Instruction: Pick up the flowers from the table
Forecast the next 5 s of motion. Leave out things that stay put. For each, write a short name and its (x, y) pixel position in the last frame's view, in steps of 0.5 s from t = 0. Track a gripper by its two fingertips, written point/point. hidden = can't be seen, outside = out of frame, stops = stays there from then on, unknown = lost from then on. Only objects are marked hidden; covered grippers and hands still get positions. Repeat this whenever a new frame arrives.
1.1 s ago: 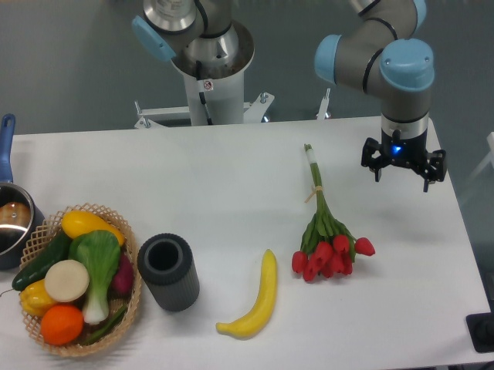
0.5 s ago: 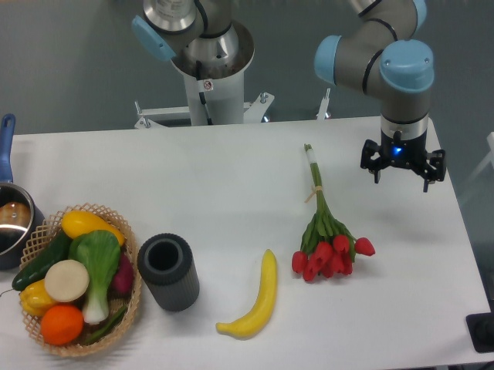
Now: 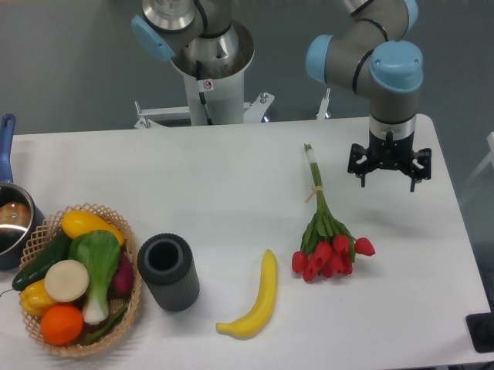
red tulip bouquet: (327, 228) (327, 228) (327, 228) (327, 228) (327, 228) (327, 228) (326, 229) (325, 230) (330, 230) (334, 230) (315, 208)
gripper: (409, 188)/(365, 183) (384, 191)/(341, 190) (353, 198)/(313, 200) (340, 212)/(300, 213) (338, 218)/(300, 219) (340, 223)/(302, 223) (336, 226)/(306, 226) (329, 229)/(309, 229) (332, 230)/(316, 230) (342, 226)/(324, 226) (333, 215)/(309, 213)

